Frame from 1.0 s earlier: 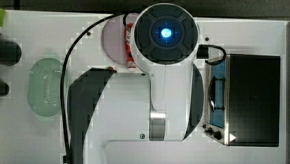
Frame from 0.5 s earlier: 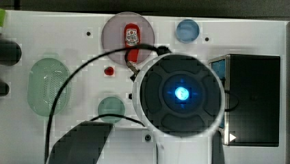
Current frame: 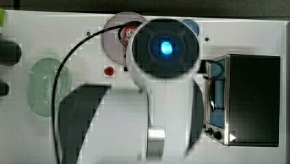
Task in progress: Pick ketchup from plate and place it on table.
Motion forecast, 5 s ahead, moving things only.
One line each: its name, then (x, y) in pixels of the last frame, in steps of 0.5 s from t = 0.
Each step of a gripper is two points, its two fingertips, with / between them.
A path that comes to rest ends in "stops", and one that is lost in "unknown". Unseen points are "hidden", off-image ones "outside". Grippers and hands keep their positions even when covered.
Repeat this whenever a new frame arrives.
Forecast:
red ketchup bottle: (132, 45) hidden hidden hidden hidden hidden hidden (134, 48) hidden (160, 29) (165, 61)
gripper: (161, 86)/(137, 65) (152, 77)/(130, 65) (147, 66)/(125, 60) (149, 54)/(129, 51) (146, 53)/(127, 51) (144, 49)/(125, 47) (140, 46)/(127, 45) (140, 48)/(128, 47) (145, 40)/(130, 38) (159, 37)/(140, 31) (176, 73)/(160, 65)

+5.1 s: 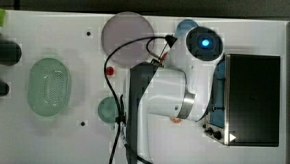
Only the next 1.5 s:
red ketchup bottle: (166, 72) (155, 100) (153, 107) hidden
gripper: (174, 81)/(159, 73) (165, 96)/(151, 89) (162, 101)/(149, 95) (163, 107)/(146, 97)

